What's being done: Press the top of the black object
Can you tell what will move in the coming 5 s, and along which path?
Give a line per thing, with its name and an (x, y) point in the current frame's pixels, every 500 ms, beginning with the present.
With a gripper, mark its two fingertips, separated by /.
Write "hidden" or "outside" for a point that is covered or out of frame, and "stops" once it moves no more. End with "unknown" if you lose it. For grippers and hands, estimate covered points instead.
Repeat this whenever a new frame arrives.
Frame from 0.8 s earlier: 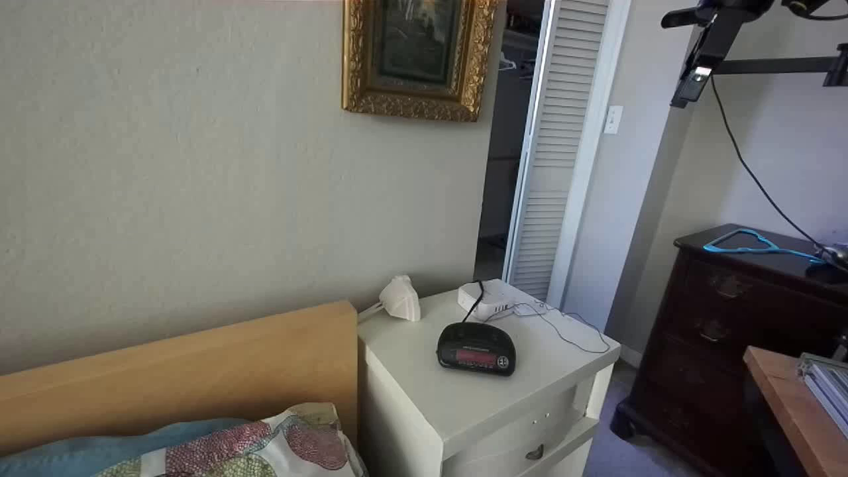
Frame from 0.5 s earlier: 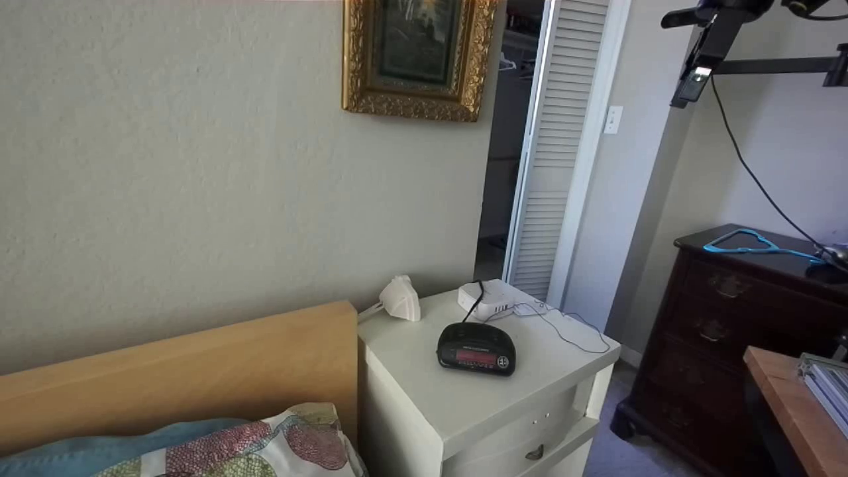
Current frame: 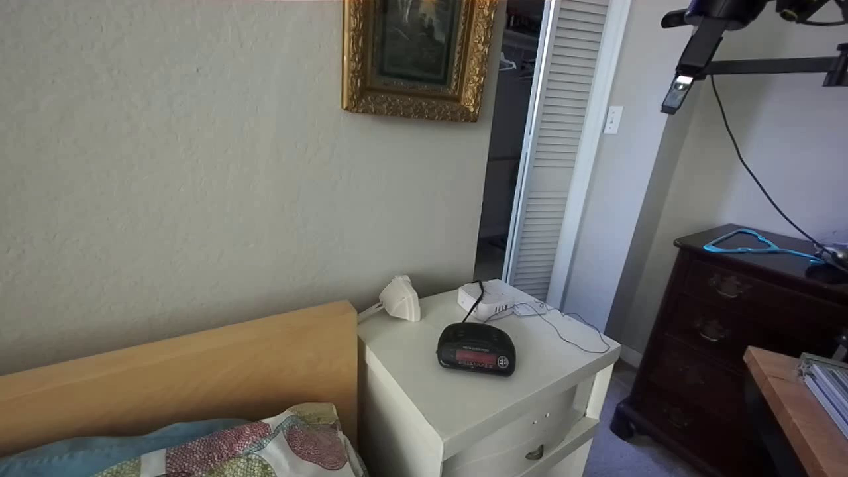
gripper: (667, 113)/(668, 109) (612, 174)/(593, 182) (580, 221)/(543, 233) (550, 249)/(502, 256) (546, 253)/(497, 259) (536, 291)/(497, 296) (500, 312)/(489, 313) (485, 322)/(485, 322) (482, 334)/(482, 334) (480, 338)/(479, 338) (475, 331)/(475, 331)

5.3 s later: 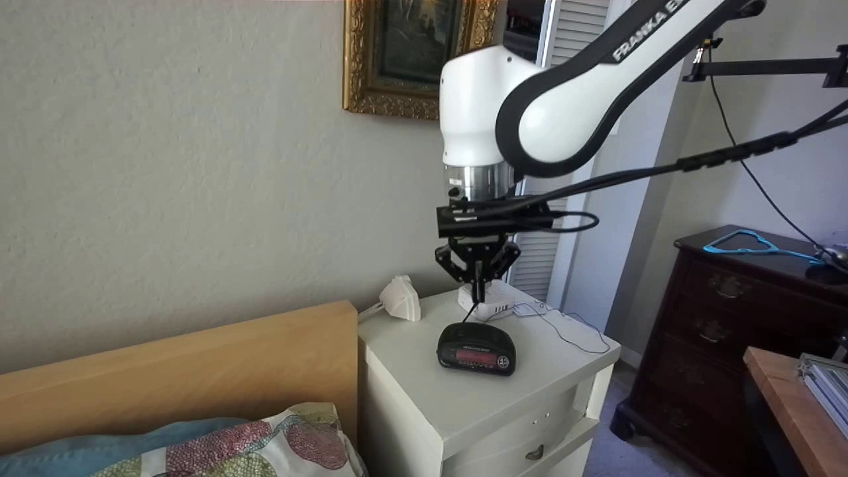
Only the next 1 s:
gripper: (479, 300)/(475, 301) (547, 234)/(513, 245) (568, 201)/(524, 225)

